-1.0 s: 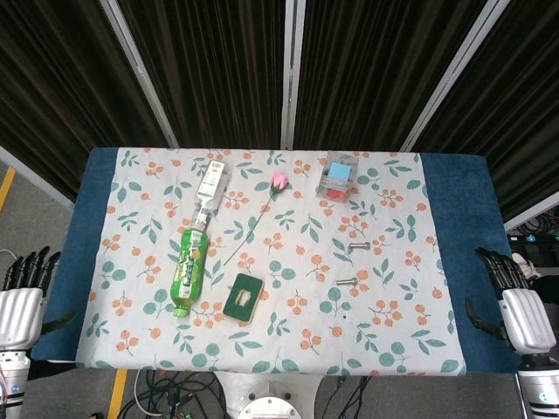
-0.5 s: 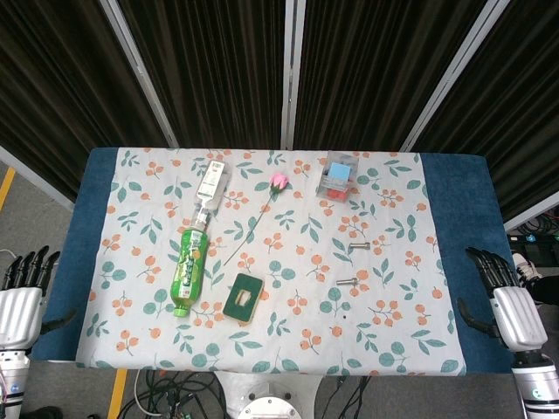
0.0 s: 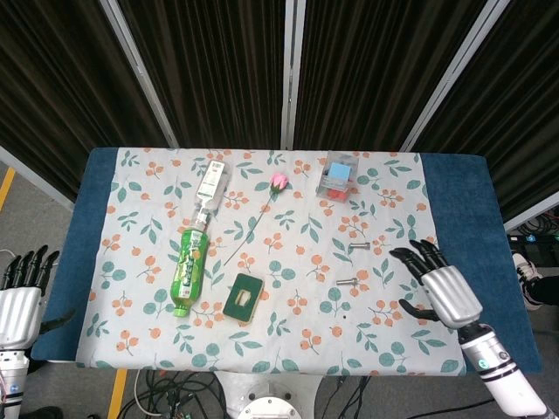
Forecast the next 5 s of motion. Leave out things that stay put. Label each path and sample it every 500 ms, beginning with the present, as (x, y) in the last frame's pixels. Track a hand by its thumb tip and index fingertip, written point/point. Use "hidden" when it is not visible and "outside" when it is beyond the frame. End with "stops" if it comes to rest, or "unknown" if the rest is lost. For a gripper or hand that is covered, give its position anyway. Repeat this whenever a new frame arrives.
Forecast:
right robot hand: (400, 300)/(390, 252) (352, 290)/(338, 268) (344, 285)/(327, 269) (344, 286)/(328, 273) (343, 286)/(333, 275) (339, 283)/(336, 278) (336, 280)/(332, 274) (341, 273)/(334, 263) (354, 261)/(346, 246) (363, 251)/(356, 235) (357, 250)/(351, 237)

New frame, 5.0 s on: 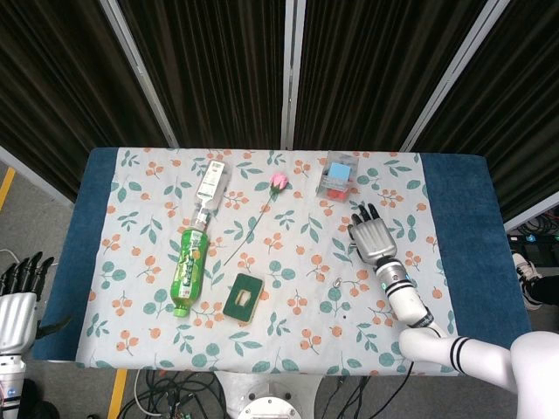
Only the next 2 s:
silver metal bolt: (360, 245) hidden (357, 246) (350, 247) (343, 250)
right robot hand: (357, 250)/(351, 237) (353, 251)/(348, 240) (354, 251)/(351, 245) (348, 251)/(346, 245) (345, 251)/(343, 244)

